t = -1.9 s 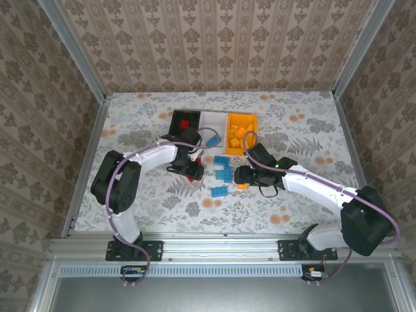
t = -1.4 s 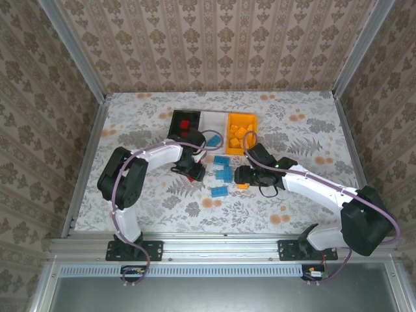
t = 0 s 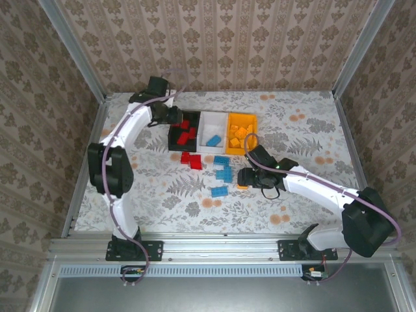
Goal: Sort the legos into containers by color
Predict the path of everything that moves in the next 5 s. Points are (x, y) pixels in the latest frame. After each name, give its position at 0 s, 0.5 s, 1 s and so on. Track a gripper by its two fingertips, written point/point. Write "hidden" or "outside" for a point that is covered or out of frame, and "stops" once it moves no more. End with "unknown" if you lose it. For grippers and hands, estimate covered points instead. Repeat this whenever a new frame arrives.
orange lego brick: (242, 185) (242, 186) (241, 186) hidden hidden hidden hidden (243, 138) stops
robot's left gripper: (173, 120)/(179, 120) (176, 121)/(186, 122) (167, 121)/(183, 121) (158, 140)/(176, 140) (158, 145)/(176, 145) (170, 153)/(187, 157) (184, 169)/(201, 173) (185, 170)/(203, 173) (175, 164)/(192, 164) (171, 165)/(188, 163) (171, 165)/(188, 163)
robot's right gripper: (242, 179)/(257, 181) (243, 183)/(259, 184) (235, 186)/(251, 185) (236, 187)/(248, 186) (239, 184)/(248, 183) (242, 142)/(252, 143) (240, 131)/(250, 132) (228, 150)/(244, 149) (224, 181)/(237, 178) (227, 179)/(234, 177) (231, 174)/(238, 173)

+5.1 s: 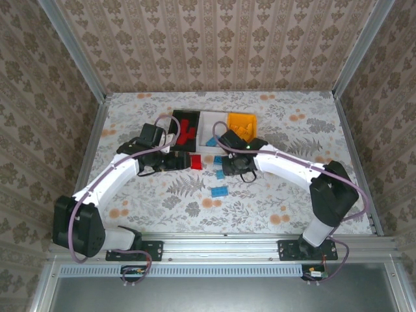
small blue lego brick: (220, 174) (220, 174) (220, 174) hidden hidden hidden hidden hidden hidden (216, 144) (216, 144)
robot's right gripper: (228, 169)/(235, 168) (212, 136)/(221, 135) (213, 148)/(229, 147) (212, 189)/(230, 183) (214, 180)/(228, 177) (218, 175)/(224, 173) (218, 169)/(225, 167) (209, 132)/(216, 132) (208, 129)/(222, 127) (208, 178)/(228, 173) (210, 189)/(228, 185)

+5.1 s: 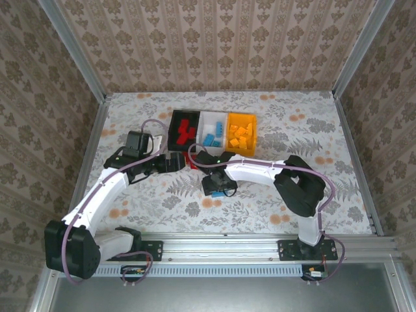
blue lego brick: (219, 192) (217, 183) (212, 155) (210, 133) (211, 134) (211, 134) hidden hidden hidden (209, 134) (209, 134)
blue lego brick: hidden hidden hidden (222, 161) (222, 161) (222, 161) hidden (222, 161) hidden hidden (214, 131)
robot's right gripper: (211, 190)/(228, 186) (213, 190)/(226, 187) (207, 143)/(220, 142) (205, 131)/(218, 129) (203, 129)/(222, 127) (211, 152)/(232, 150) (210, 164)/(230, 163) (215, 161)/(232, 161) (216, 159)/(230, 159) (212, 154)/(227, 154) (211, 125)/(225, 125)

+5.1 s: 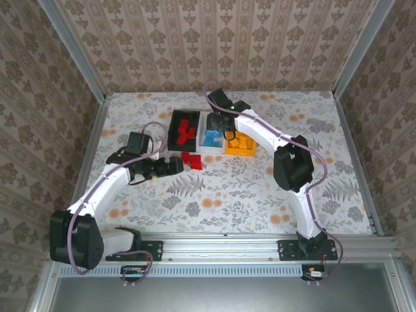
red lego brick: (196, 165) (196, 165) (196, 165) hidden hidden hidden hidden hidden hidden hidden (189, 125)
robot's left gripper: (163, 172)/(182, 168) (167, 173)/(186, 170) (175, 172)/(193, 172) (185, 169)/(201, 171) (191, 167)/(205, 170) (193, 166)/(203, 168) (190, 163)/(201, 165) (199, 135)/(210, 137) (199, 122)/(209, 123) (175, 121)/(190, 121) (155, 125)/(173, 124)
robot's right gripper: (212, 124)/(226, 125) (208, 125)/(228, 125) (215, 135)/(236, 135) (222, 162)/(243, 162) (225, 162)/(246, 163) (226, 163)/(247, 164) (229, 167)/(251, 168) (233, 172)/(254, 174) (234, 172)/(255, 174) (229, 174)/(250, 175) (192, 160)/(212, 157)

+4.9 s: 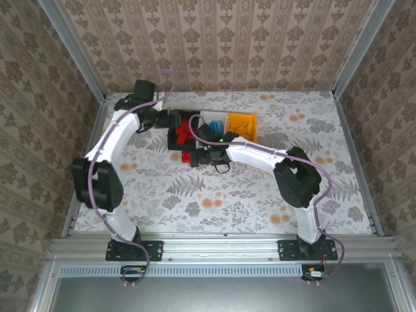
red lego brick: hidden (195, 159) hidden hidden hidden (184, 131) stops
small red lego brick: (185, 157) hidden hidden (185, 155) (185, 155) (185, 155) hidden (182, 159) hidden hidden (176, 138)
robot's left gripper: (159, 124)/(177, 123) (147, 142)/(166, 140) (148, 143)/(167, 141) (148, 144)/(166, 142) (147, 160)/(165, 156) (174, 164)/(190, 163) (179, 158)/(192, 157) (181, 158)/(187, 158) (174, 154)/(181, 154) (175, 141)/(182, 140) (179, 133)/(185, 132)
robot's right gripper: (197, 161)/(217, 159) (189, 162)/(207, 159) (190, 161)/(204, 158) (197, 162)/(207, 160) (176, 121)/(194, 121) (202, 147)/(221, 145) (213, 156)/(232, 155) (212, 155)/(231, 155) (216, 159)/(235, 158) (223, 162)/(242, 161) (228, 159)/(248, 160)

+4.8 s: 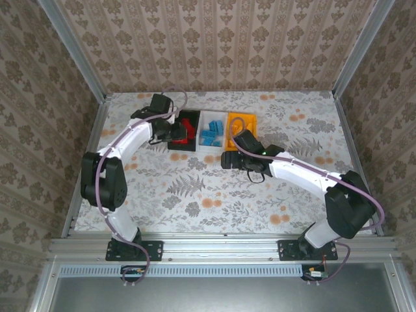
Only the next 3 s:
robot's left gripper: (176, 137)/(183, 136) (179, 127)/(186, 126) (170, 123)/(189, 121) (154, 121)/(175, 117) (129, 145)/(151, 141) (122, 151)/(145, 149) (125, 149)/(147, 148)
robot's right gripper: (226, 160)/(245, 161) (230, 161)/(250, 162) (234, 157)/(255, 158) (250, 134)/(273, 136) (271, 143)/(294, 142) (276, 147)/(297, 146) (276, 145)/(298, 144)

